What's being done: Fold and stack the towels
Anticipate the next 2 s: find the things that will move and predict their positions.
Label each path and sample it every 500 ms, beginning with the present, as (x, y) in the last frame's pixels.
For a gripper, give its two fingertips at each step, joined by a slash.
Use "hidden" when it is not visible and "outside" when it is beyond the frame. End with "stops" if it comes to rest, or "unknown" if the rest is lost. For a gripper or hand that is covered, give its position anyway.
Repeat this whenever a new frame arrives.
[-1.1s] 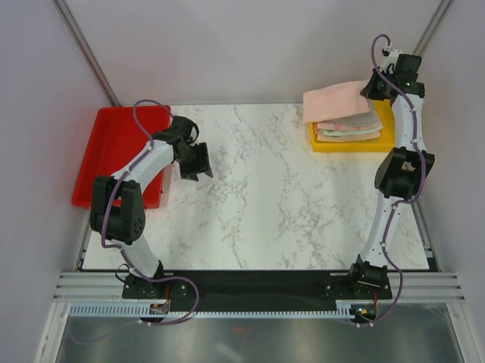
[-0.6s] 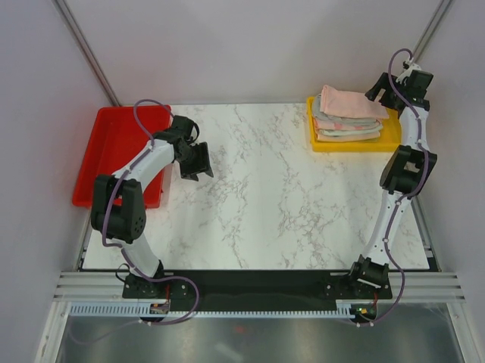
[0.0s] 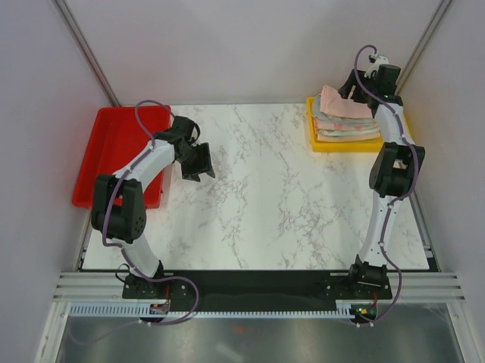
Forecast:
robot's left gripper: (201, 180)/(214, 176) (203, 180)/(216, 177) (204, 181)/(217, 177) (208, 157)/(221, 154) (204, 143)/(220, 147)
robot's right gripper: (340, 92)/(356, 94) (313, 110)/(325, 110) (302, 112)/(314, 113) (298, 98)/(317, 100) (308, 151)/(330, 151)

